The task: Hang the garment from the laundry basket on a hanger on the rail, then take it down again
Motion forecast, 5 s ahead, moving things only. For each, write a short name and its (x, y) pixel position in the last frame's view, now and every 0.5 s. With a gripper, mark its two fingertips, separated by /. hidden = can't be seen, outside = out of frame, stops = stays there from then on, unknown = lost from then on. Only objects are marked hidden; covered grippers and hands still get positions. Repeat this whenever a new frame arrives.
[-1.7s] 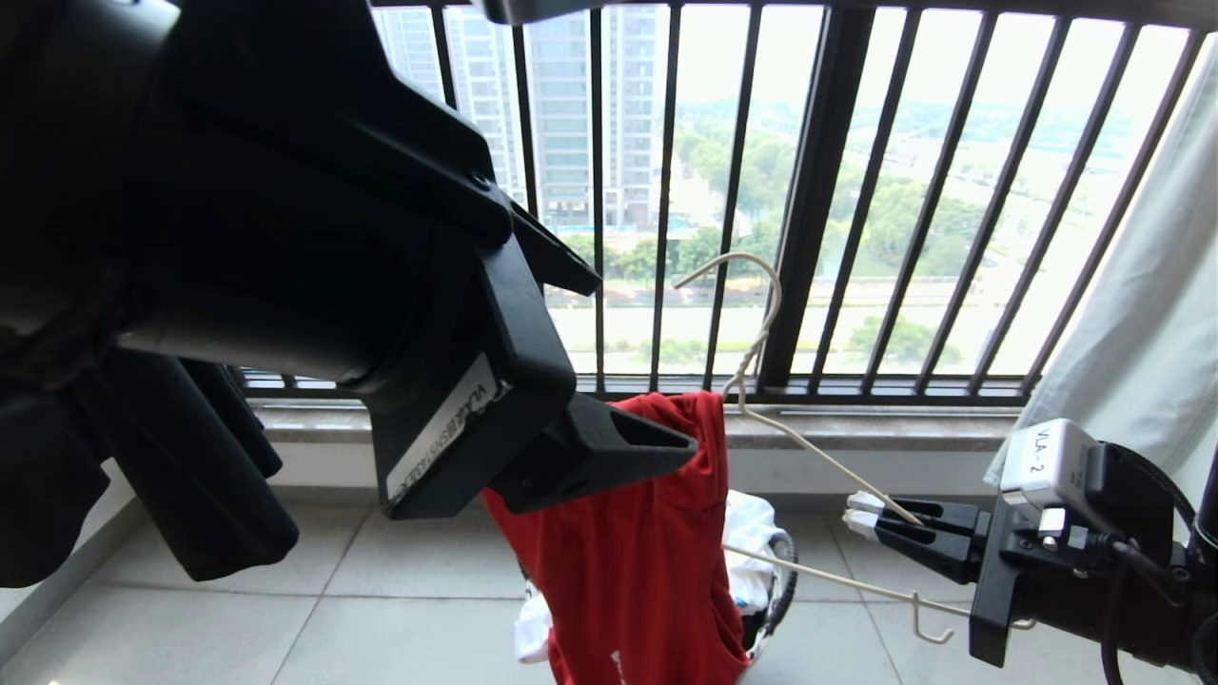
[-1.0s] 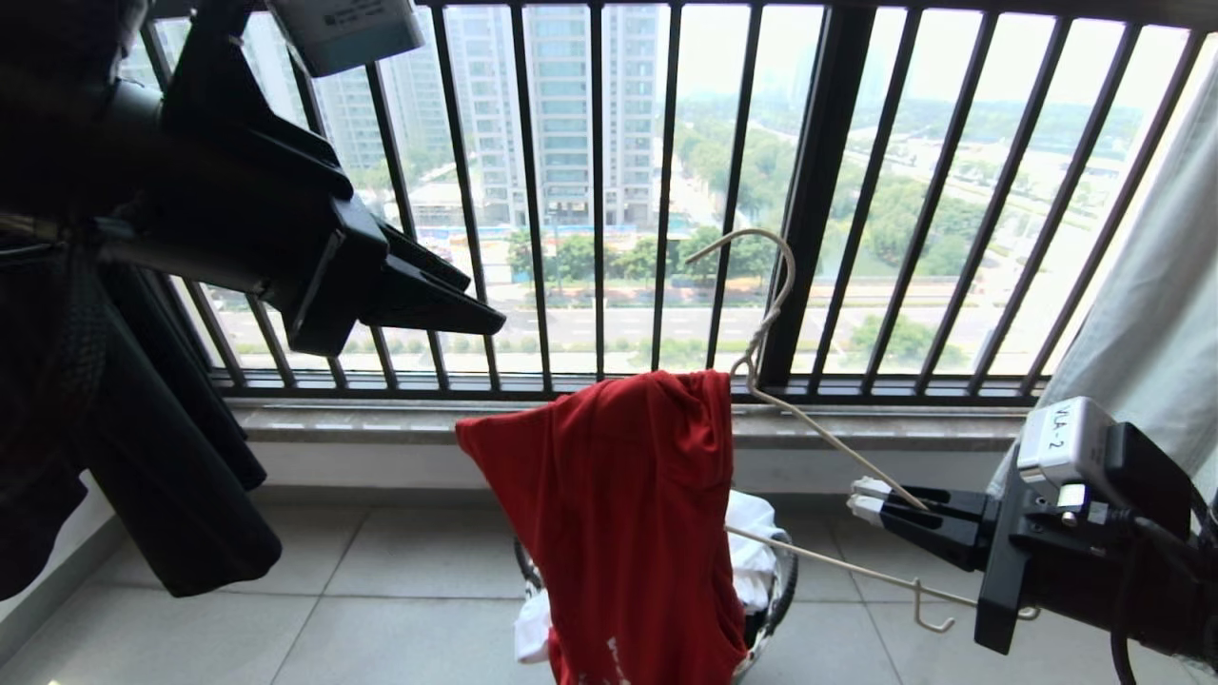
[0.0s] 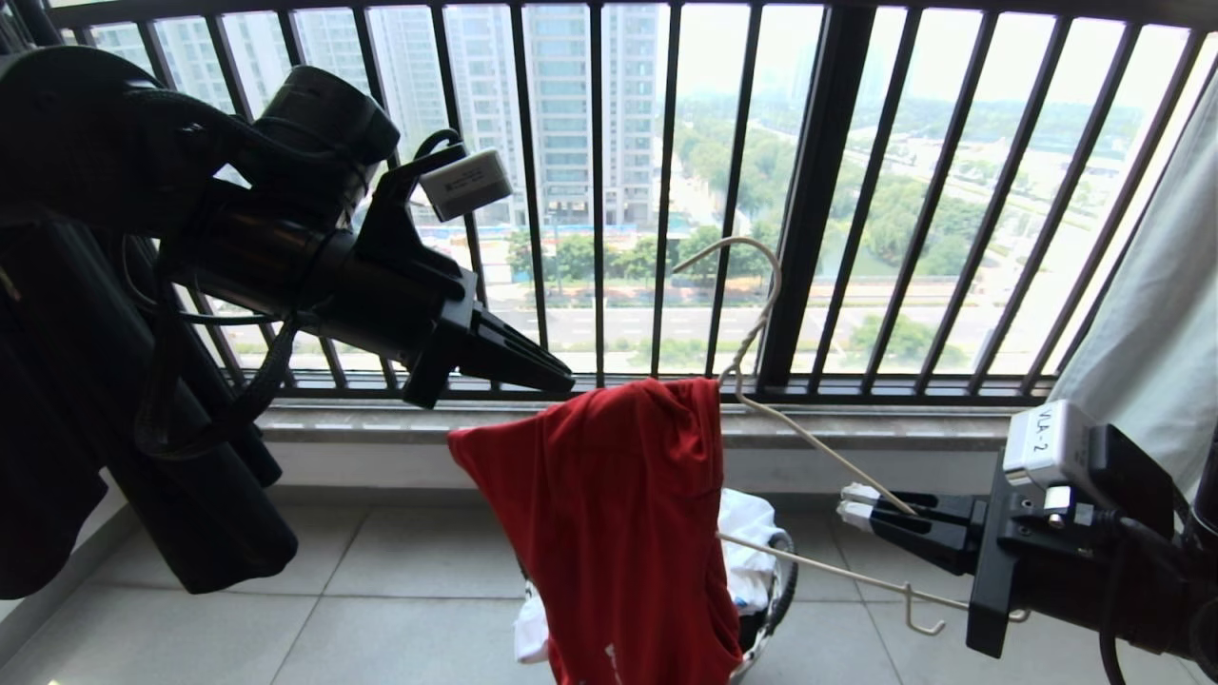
red T-shirt: (615, 533) (607, 542) (608, 540) (611, 537) (611, 537) (610, 541) (602, 545) (594, 550) (582, 535) (567, 510) (556, 473)
beige wire hanger: (738, 472) (729, 483) (731, 479) (735, 474) (738, 474) (738, 476) (732, 477) (725, 479) (711, 448) (693, 400) (675, 333)
robot's left gripper: (567, 367)/(570, 376) (572, 351)/(575, 396) (595, 379)/(601, 439) (617, 419)/(628, 493) (626, 429)/(635, 510) (629, 442)/(637, 520) (632, 471)/(633, 480) (628, 478)/(629, 485) (626, 472)/(626, 479) (616, 434)/(617, 440) (581, 370)/(583, 374)
robot's right gripper: (842, 510)/(844, 503) (836, 520)/(838, 514) (838, 518)/(840, 511) (844, 515)/(846, 509) (849, 515)/(852, 508) (853, 510)/(856, 503) (853, 509)/(856, 502) (852, 511)/(855, 502) (836, 547)/(863, 468) (861, 502)/(907, 407) (946, 364)/(994, 315)

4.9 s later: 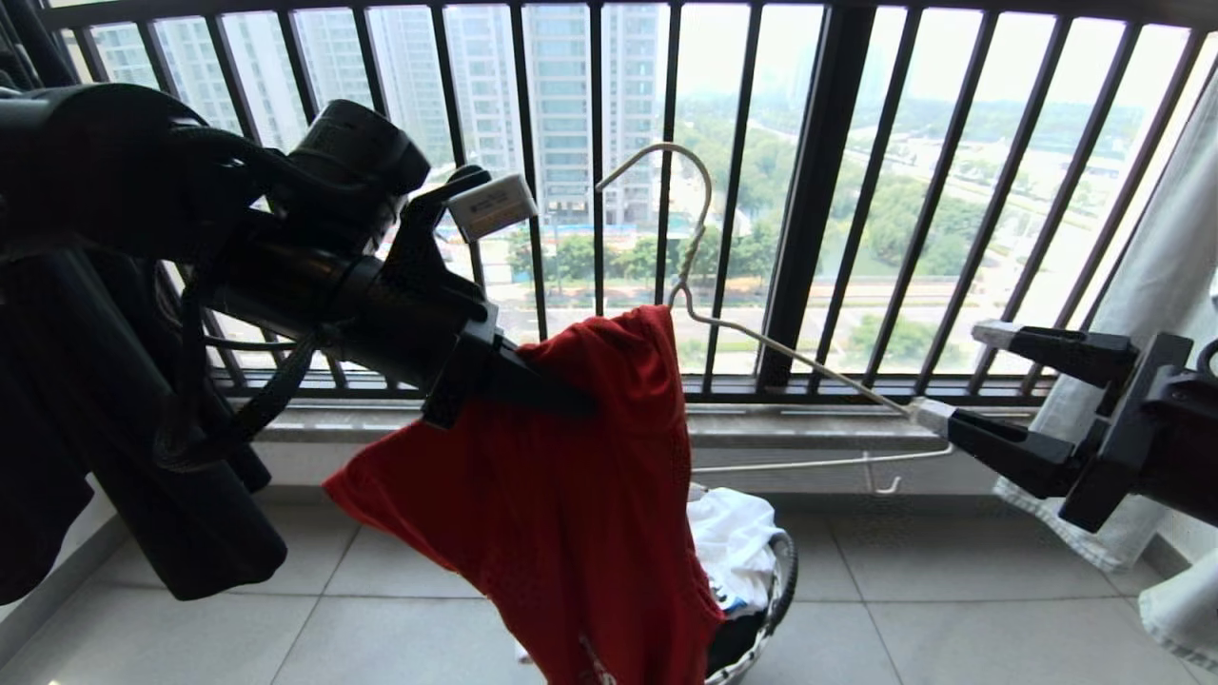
red T-shirt: (556, 491) (557, 422) (546, 409) (516, 409) (501, 408) (505, 410) (507, 405) (505, 403) (494, 409) (483, 414) (477, 426)
beige wire hanger: (679, 365) (662, 246) (648, 216) (628, 217) (620, 217) (626, 221) (624, 210) (620, 207) (614, 219) (601, 229) (565, 245)
robot's left gripper: (592, 398)/(594, 403) (576, 274)/(579, 276) (575, 263)/(578, 265) (542, 259)/(545, 261) (528, 269)/(531, 272) (532, 278)/(534, 280) (533, 258)/(536, 261) (525, 259)/(527, 262) (514, 265)/(516, 268) (498, 253)/(500, 257) (473, 266)/(475, 269)
robot's right gripper: (912, 412)/(970, 339) (967, 380)/(968, 378) (844, 465)/(845, 464) (777, 454)/(803, 446) (710, 467)/(760, 461) (675, 468)/(738, 466) (675, 520)/(743, 504) (680, 553)/(757, 517) (701, 530)/(752, 509) (734, 507)/(736, 506) (765, 456)/(767, 456)

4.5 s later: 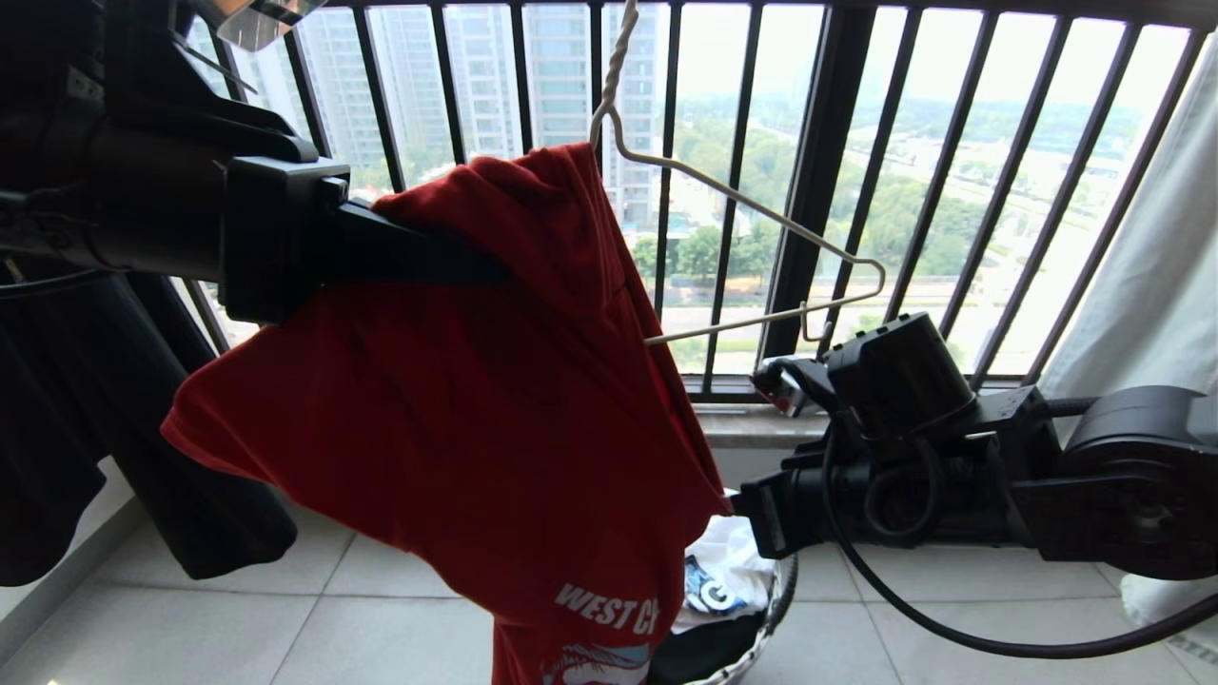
red T-shirt: (483, 413) (476, 425) (485, 440) (496, 449) (507, 458) (489, 471) (450, 481) (460, 469) (471, 462) (476, 457) (457, 446)
beige wire hanger: (603, 228) (565, 243) (561, 268) (563, 281) (564, 298) (565, 322) (568, 331) (576, 317) (585, 313) (586, 310) (562, 298)
robot's left gripper: (502, 254)/(503, 257) (474, 264)/(475, 267) (473, 300)/(475, 304) (474, 321)/(476, 324) (484, 331)/(486, 335) (485, 346)/(487, 350) (491, 358)/(493, 362) (495, 339)/(497, 343) (508, 329)/(510, 333) (509, 326)/(511, 329) (486, 316)/(488, 318)
robot's right gripper: (733, 510)/(734, 509) (764, 459)/(765, 459) (783, 428)/(784, 428) (798, 409)/(800, 409) (810, 397)/(812, 397) (827, 379)/(828, 379) (834, 369)/(836, 369) (845, 409)/(846, 408) (905, 408)/(907, 408) (923, 423)/(925, 422) (913, 426)/(915, 426)

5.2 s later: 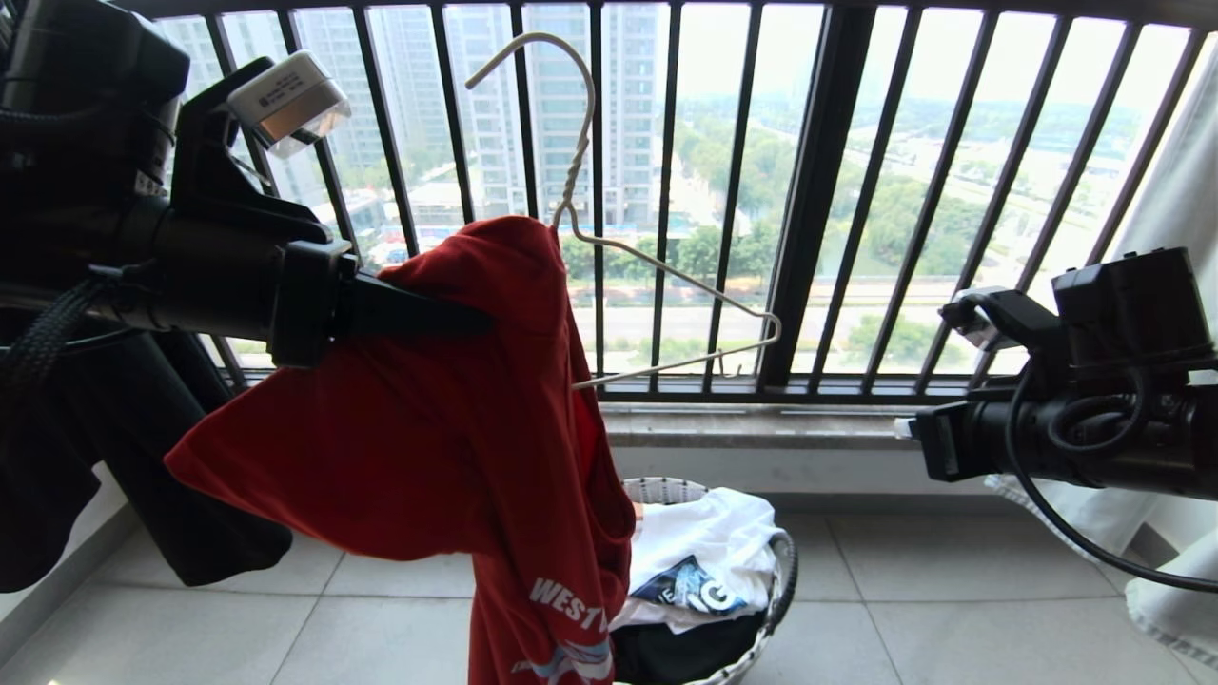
red T-shirt: (449, 441) (447, 440) (446, 431) (437, 422) (429, 418) (424, 415) (420, 411) (421, 415) (428, 427) (432, 441) (436, 458)
beige wire hanger: (552, 293) (552, 286) (550, 274) (547, 260) (543, 250) (541, 244) (537, 236) (523, 239) (506, 252) (498, 266) (497, 292)
robot's left gripper: (481, 313)/(484, 316) (479, 309)/(481, 311) (479, 300)/(481, 303) (471, 287)/(473, 290) (462, 276)/(463, 279) (460, 278)/(462, 280) (452, 267)/(453, 270) (441, 265)/(443, 267) (424, 287)/(426, 289) (410, 310)/(411, 314) (408, 341)/(409, 345)
robot's right gripper: (899, 433)/(901, 432) (807, 511)/(808, 511) (709, 540)/(743, 535) (631, 511)/(696, 503) (604, 492)/(680, 487) (578, 506)/(663, 494) (593, 507)/(650, 498) (649, 496)/(652, 496) (712, 449)/(714, 449) (722, 414)/(725, 414) (732, 405)/(735, 405)

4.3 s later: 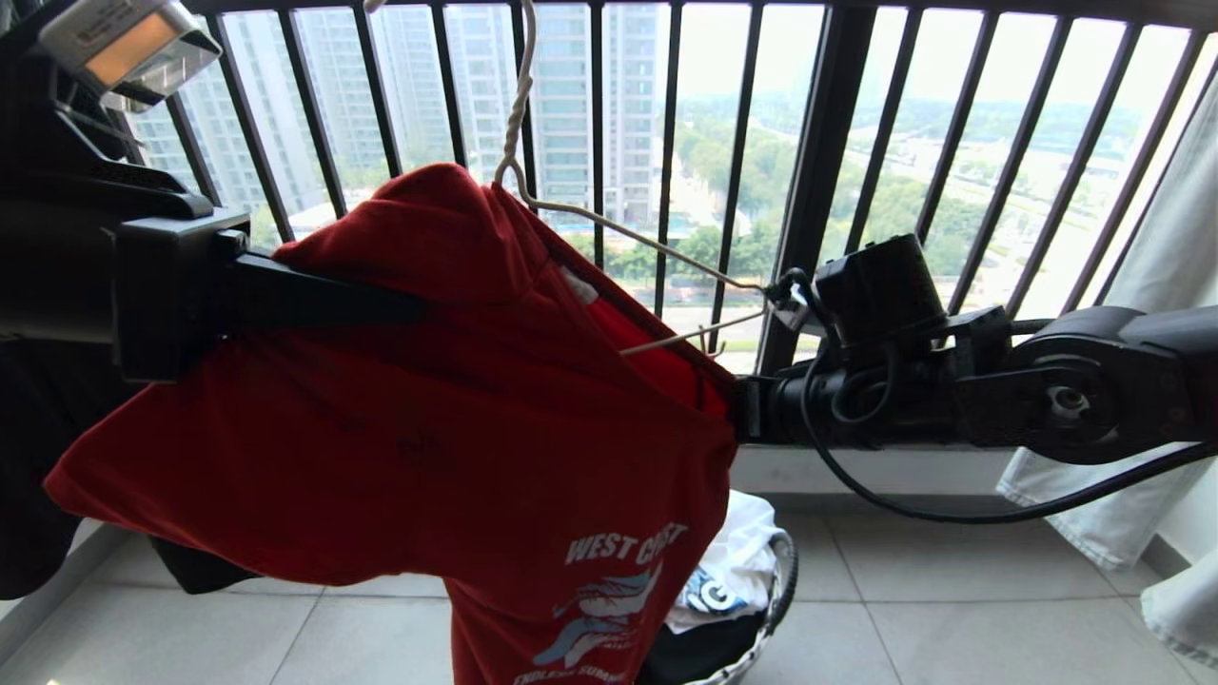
red T-shirt: (430, 436) (434, 452) (439, 469) (448, 484) (468, 494) (497, 490) (556, 478) (612, 442) (640, 399) (633, 376) (630, 382)
beige wire hanger: (499, 257) (497, 283) (496, 310) (497, 335) (507, 354) (531, 353) (567, 337) (591, 301) (600, 256) (589, 242) (596, 249)
robot's left gripper: (413, 295)/(414, 298) (408, 332)/(409, 336) (405, 341)/(406, 346) (411, 378)/(412, 383) (426, 389)/(428, 393) (453, 382)/(455, 386) (493, 370)/(495, 373) (533, 332)/(536, 334) (548, 287)/(550, 288) (550, 278)/(553, 278) (560, 290)/(563, 291)
robot's right gripper: (722, 423)/(724, 424) (726, 406)/(729, 406) (738, 406)/(740, 406) (748, 397)/(750, 397) (751, 389)/(753, 389) (766, 372)/(769, 372) (792, 313)/(795, 313) (821, 260)/(824, 260) (813, 193)/(816, 193) (772, 170)/(776, 170) (775, 165)/(779, 164)

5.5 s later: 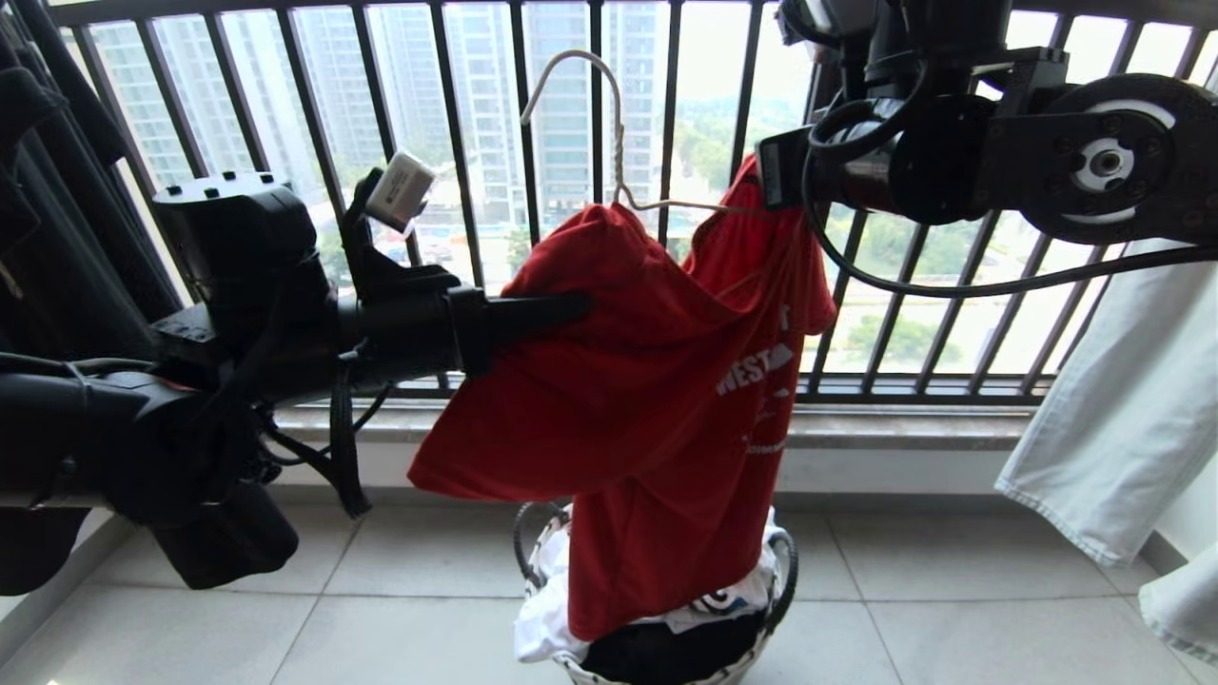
red T-shirt: (641, 392) (636, 406) (617, 417) (600, 420) (602, 413) (599, 401) (586, 378) (580, 377) (571, 413) (547, 418) (539, 434)
beige wire hanger: (624, 245) (627, 253) (623, 259) (617, 257) (613, 239) (607, 222) (597, 196) (593, 199) (588, 238) (580, 239) (580, 255)
robot's left gripper: (582, 295)/(586, 296) (590, 297)/(594, 297) (594, 302)/(599, 302) (596, 302)/(600, 303) (592, 284)/(596, 284) (587, 262)/(591, 261) (568, 242)/(572, 240) (563, 240)/(566, 238) (557, 273)/(560, 270) (533, 274)/(535, 270) (517, 298)/(517, 293)
robot's right gripper: (787, 162)/(791, 161) (748, 160)/(752, 159) (694, 176)/(698, 175) (662, 209)/(666, 207) (633, 226)/(664, 213) (600, 265)/(691, 221) (643, 310)/(761, 245) (825, 355)/(848, 339) (888, 352)/(890, 350) (906, 328)/(908, 326) (913, 311)/(918, 298)

